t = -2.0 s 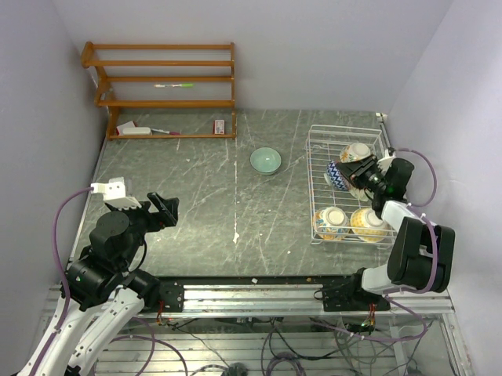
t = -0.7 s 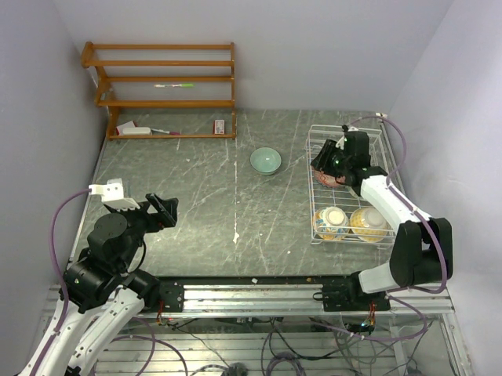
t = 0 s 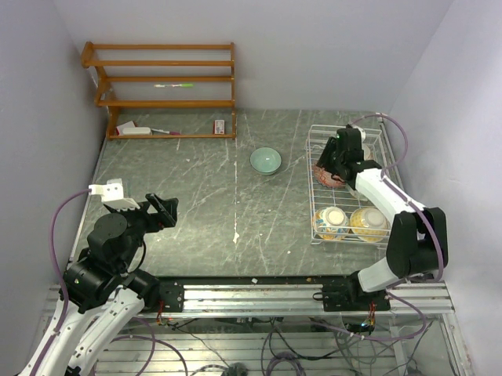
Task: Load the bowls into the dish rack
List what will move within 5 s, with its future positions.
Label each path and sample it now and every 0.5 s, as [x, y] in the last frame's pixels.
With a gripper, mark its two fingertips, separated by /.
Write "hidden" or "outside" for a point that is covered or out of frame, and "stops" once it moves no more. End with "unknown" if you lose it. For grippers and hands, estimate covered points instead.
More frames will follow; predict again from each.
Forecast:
robot's right gripper: [319, 161]/[331, 166] [313, 155]/[324, 162] [314, 157]/[325, 163] [323, 155]/[324, 156] [322, 158]/[324, 158] [327, 158]/[328, 159] [332, 159]/[332, 160] [332, 157]/[332, 158] [332, 173]/[332, 179] [339, 159]/[343, 167] [328, 142]/[340, 149]

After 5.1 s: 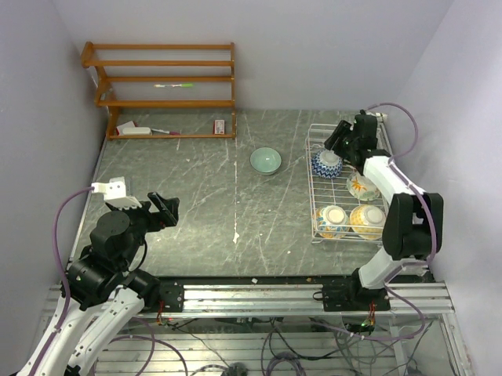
blue zigzag bowl: [326, 164] [326, 167] [328, 177] [330, 187] stops
pale green bowl: [265, 161] [265, 161] [265, 161] [265, 161] [265, 161] [265, 161] [265, 161] [265, 161] [288, 146] [311, 152] [320, 154]
robot's right gripper: [326, 143]/[339, 150] [323, 148]/[337, 152] [330, 160]/[344, 164] [332, 172]/[346, 176] [323, 165]/[338, 168] [252, 159]/[266, 154] [246, 164]/[256, 160] [253, 164]/[254, 164] [265, 149]/[266, 149] [313, 147]/[314, 147] [324, 146]/[324, 147]

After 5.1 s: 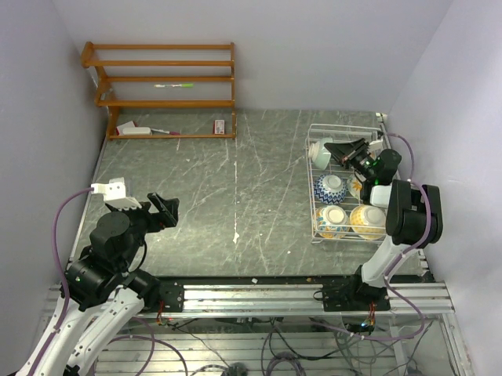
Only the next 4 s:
robot's right gripper: [326, 144]/[326, 145] [328, 142]/[328, 144] [332, 145]/[332, 146] [331, 143]/[330, 144] [331, 144]/[331, 145] [338, 152]/[338, 155] [340, 154]/[341, 160] [336, 152]/[341, 161] [319, 133]/[333, 139]

